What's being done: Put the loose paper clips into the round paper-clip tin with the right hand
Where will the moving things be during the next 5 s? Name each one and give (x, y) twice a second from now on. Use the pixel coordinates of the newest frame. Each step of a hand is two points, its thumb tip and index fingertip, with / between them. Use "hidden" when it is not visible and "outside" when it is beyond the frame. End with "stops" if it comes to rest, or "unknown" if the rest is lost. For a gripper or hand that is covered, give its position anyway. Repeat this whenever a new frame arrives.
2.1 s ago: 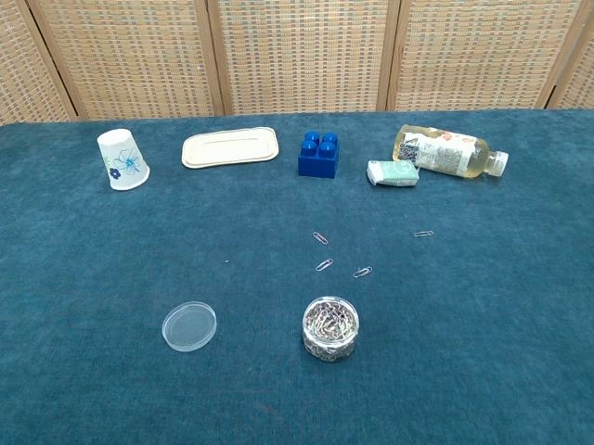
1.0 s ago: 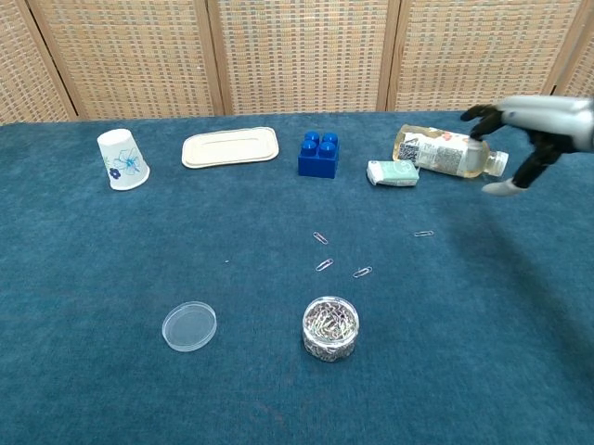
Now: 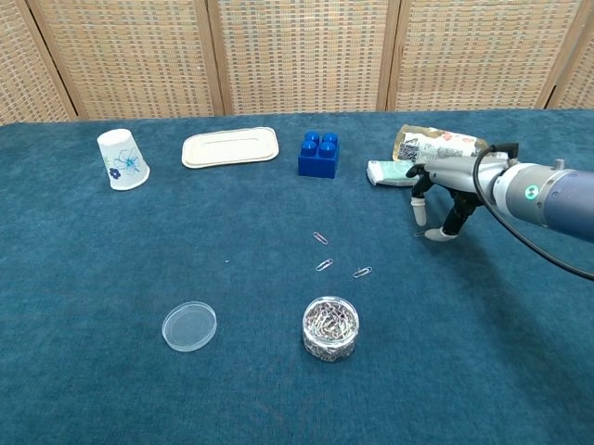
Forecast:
silver paper clip: (423, 234) (423, 234) (424, 235) (424, 235) (423, 232) (408, 233) (378, 254) (343, 291) (327, 310) (326, 319) (326, 321)
five-fingered robot hand: (426, 234)/(421, 223) (429, 237)/(425, 228) (429, 238)/(426, 231) (429, 238)/(426, 232) (428, 235)/(425, 228) (415, 235)/(411, 229) (386, 256)/(381, 248) (352, 291)/(346, 284) (334, 309)/(331, 301) (330, 320)/(327, 307) (329, 291)/(324, 278)

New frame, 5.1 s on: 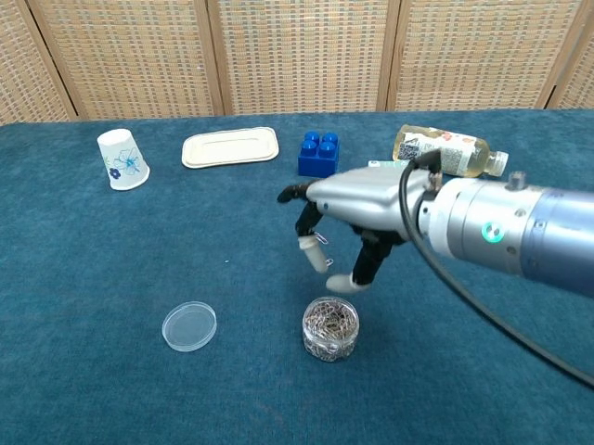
silver paper clip: hidden (362, 273) (362, 273) (362, 273) (362, 273) (363, 273) (367, 276) (366, 273) (358, 272) (342, 288) (331, 318)
five-fingered robot hand: (329, 284)/(323, 270) (358, 254)/(355, 242) (362, 266)/(356, 254) (367, 272)/(356, 259) (374, 278)/(363, 265) (368, 281)/(361, 270) (366, 281)/(367, 274) (363, 278)/(368, 272) (355, 278)/(361, 271) (339, 293)/(347, 285) (329, 322)/(335, 314)

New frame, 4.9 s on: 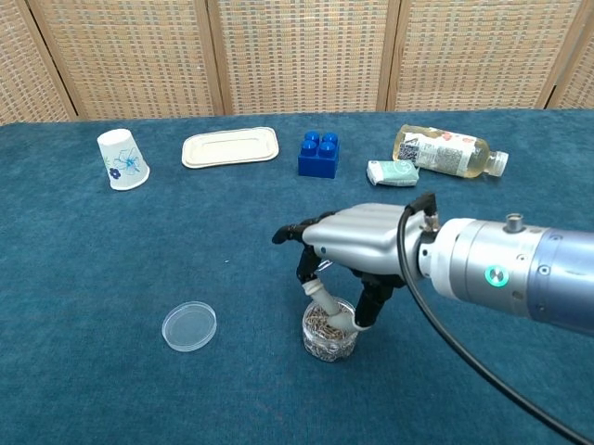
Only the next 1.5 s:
five-fingered robot hand: (329, 321)/(335, 312) (329, 327)/(334, 321) (330, 324)/(314, 307) (361, 273)/(342, 254)

